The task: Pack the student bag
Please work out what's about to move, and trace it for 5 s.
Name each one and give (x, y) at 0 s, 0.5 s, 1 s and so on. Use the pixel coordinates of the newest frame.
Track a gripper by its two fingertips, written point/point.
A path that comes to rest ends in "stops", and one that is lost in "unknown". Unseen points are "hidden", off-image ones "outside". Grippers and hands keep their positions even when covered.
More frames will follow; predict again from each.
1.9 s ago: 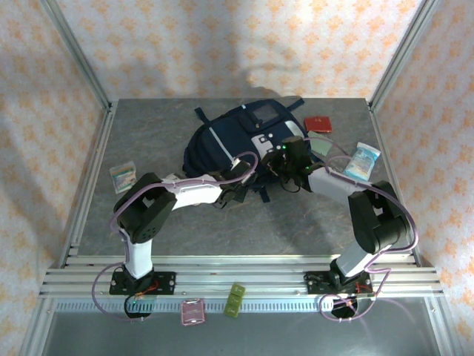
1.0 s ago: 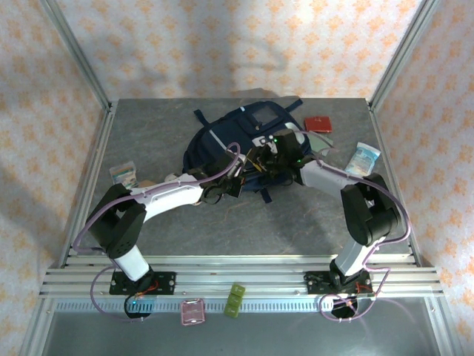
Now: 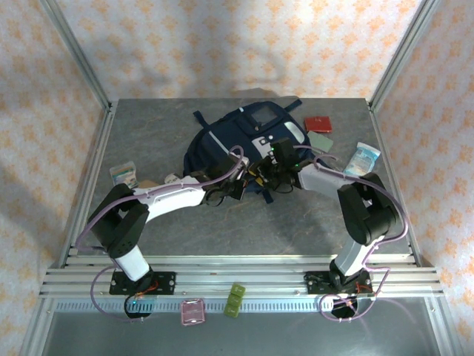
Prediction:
navy blue backpack: (246, 146) (245, 146) (245, 142) (242, 141) (240, 143) (240, 144) (242, 146) (242, 146) (243, 146) (238, 145) (230, 143)
left gripper: (246, 180)/(245, 183) (241, 179)/(241, 182) (223, 169)/(222, 173) (246, 175)/(245, 179) (237, 177)/(237, 181) (228, 178)/(227, 182) (234, 180)/(233, 184) (235, 180)/(234, 184) (221, 171)/(221, 174) (204, 161)/(203, 165) (193, 161)/(192, 165)
right gripper: (249, 171)/(261, 183) (250, 172)/(256, 179) (251, 160)/(256, 166) (265, 145)/(269, 149) (271, 142)/(275, 146) (261, 152)/(268, 161) (245, 168)/(258, 185) (247, 168)/(254, 179) (250, 166)/(256, 172) (250, 160)/(255, 167) (248, 156)/(253, 161)

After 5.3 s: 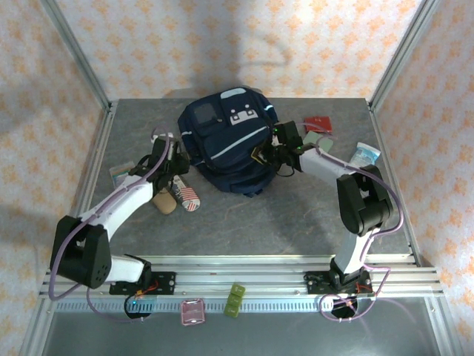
flag-patterned glasses case: (183, 192) (183, 192) (184, 192) (188, 191) (197, 176) (218, 156) (236, 150) (271, 143) (280, 147) (288, 151) (294, 154)
left gripper: (187, 160)/(187, 165) (187, 170)/(193, 181) (186, 179)/(196, 185) (182, 185)/(196, 182) (189, 167)/(204, 162) (209, 149)/(223, 141) (218, 145)/(232, 136) (220, 146)/(233, 135) (233, 148)/(241, 145) (245, 150)/(248, 155) (255, 148)/(254, 158)
right gripper: (253, 154)/(258, 159) (253, 160)/(268, 172) (255, 163)/(268, 175) (256, 170)/(264, 180) (253, 164)/(258, 177) (231, 169)/(239, 180) (232, 169)/(246, 166) (263, 163)/(279, 159) (271, 165)/(286, 163) (279, 168)/(294, 166) (285, 170)/(300, 169)

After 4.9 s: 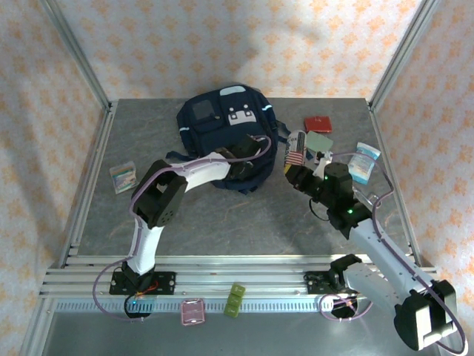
navy blue backpack: (230, 137) (231, 141) (233, 144) stops
flag-patterned glasses case: (295, 154) (278, 161) hidden hidden hidden hidden hidden hidden hidden hidden hidden
tan glasses case: (155, 199) (155, 199) (155, 199) (155, 199) (155, 199) (155, 199) (155, 199) (155, 199) (155, 199) (157, 199) (186, 168)
left gripper: (256, 152)/(255, 162) (252, 133)/(251, 138) (249, 125)/(247, 128) (247, 125)/(246, 129) (247, 127)/(246, 130) (243, 130)/(241, 135) (219, 141)/(219, 152) (186, 158)/(190, 171) (153, 190)/(167, 183) (150, 201)/(165, 194) (177, 164)/(192, 155)
right gripper: (286, 170)/(301, 168) (271, 176)/(285, 171) (243, 166)/(256, 158) (236, 159)/(249, 156) (245, 162)/(259, 170) (252, 165)/(267, 181) (252, 170)/(263, 182) (246, 172)/(256, 182) (241, 171)/(251, 182) (242, 171)/(252, 182) (224, 173)/(234, 182)

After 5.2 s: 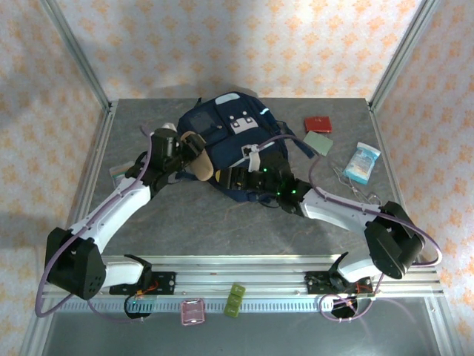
tan glasses case: (197, 156) (213, 151) (256, 143) (275, 149) (294, 154) (293, 159) (264, 161) hidden hidden hidden hidden
left gripper: (188, 150)/(203, 140) (205, 145)/(220, 136) (213, 144)/(226, 131) (238, 150)/(244, 146) (263, 156)/(262, 161) (269, 147)/(266, 153) (258, 125)/(256, 129) (258, 125)/(256, 129) (257, 125)/(256, 130) (245, 141)/(243, 154) (216, 150)/(215, 163)
right gripper: (217, 174)/(227, 182) (212, 168)/(226, 164) (250, 161)/(266, 156) (268, 165)/(284, 161) (287, 168)/(302, 165) (287, 173)/(301, 168) (260, 171)/(271, 163) (247, 151)/(259, 147) (254, 152)/(266, 163) (273, 164)/(284, 176) (274, 168)/(285, 179)

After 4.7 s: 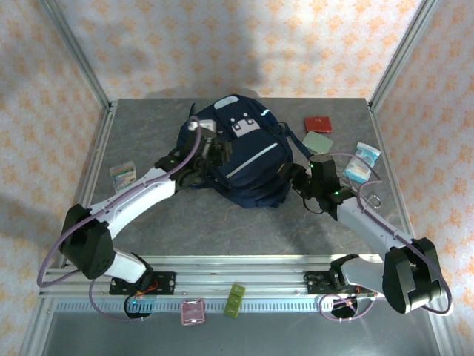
navy blue backpack: (238, 151) (239, 150) (241, 148) (233, 147) (231, 146) stops
left gripper: (229, 146)/(226, 162) (207, 153)/(207, 164) (207, 157)/(208, 162) (201, 145)/(207, 154) (207, 150)/(211, 159) (212, 154)/(216, 164) (217, 159)/(221, 168) (216, 162)/(218, 166) (214, 156)/(216, 159) (217, 146)/(219, 150) (219, 145)/(221, 149)
right gripper: (279, 171)/(290, 181) (271, 166)/(281, 178) (270, 165)/(280, 177) (267, 155)/(277, 166) (260, 162)/(268, 173) (253, 169)/(259, 179) (246, 176)/(250, 186) (247, 175)/(251, 185) (246, 183)/(250, 192) (236, 181)/(239, 190) (236, 171)/(239, 177)

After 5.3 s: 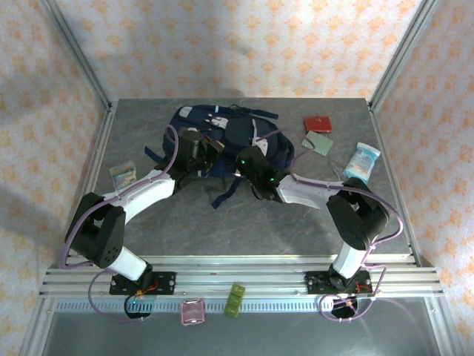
left gripper: (220, 145)/(222, 148) (219, 148)/(222, 152) (218, 152)/(221, 156) (210, 144)/(214, 152) (213, 150)/(216, 158) (223, 165)/(225, 171) (217, 169)/(219, 173) (204, 162)/(206, 168) (202, 156)/(206, 165) (204, 159)/(206, 167) (201, 142)/(205, 152)
right gripper: (236, 165)/(238, 170) (250, 169)/(252, 174) (264, 173)/(265, 179) (244, 185)/(246, 190) (237, 190)/(239, 195) (238, 190)/(241, 195) (257, 186)/(258, 192) (258, 182)/(260, 189) (240, 171)/(245, 180) stops

